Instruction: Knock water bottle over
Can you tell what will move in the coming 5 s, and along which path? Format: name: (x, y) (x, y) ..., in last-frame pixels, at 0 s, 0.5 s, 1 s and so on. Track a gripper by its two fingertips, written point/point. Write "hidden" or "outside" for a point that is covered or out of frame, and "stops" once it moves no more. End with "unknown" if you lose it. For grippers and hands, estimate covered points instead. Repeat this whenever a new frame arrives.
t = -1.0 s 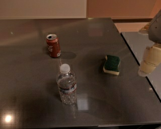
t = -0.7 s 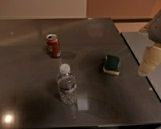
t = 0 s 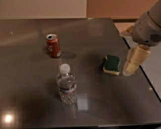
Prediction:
clear plastic water bottle: (67, 85) (67, 85) (67, 85) (67, 85) (67, 85) (67, 85) (66, 84) (68, 77) (74, 65) (78, 63) (83, 61)
robot gripper: (120, 35)/(126, 75) (103, 43)/(113, 81) (88, 50)/(102, 89) (76, 55)/(93, 96) (66, 60)/(85, 104) (59, 66)/(76, 105) (55, 75)/(64, 97) (57, 68)/(64, 87) (63, 58)/(69, 74) (69, 56)/(74, 72) (74, 54)/(79, 70)

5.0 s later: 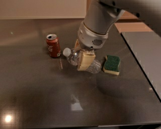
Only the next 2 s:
clear plastic water bottle: (83, 61) (83, 65) (83, 69) (83, 71) (85, 73)
robot gripper: (74, 54)/(79, 70) (75, 59)/(80, 74) (74, 64)/(80, 78) (74, 68)/(81, 82) (75, 71)/(83, 85)

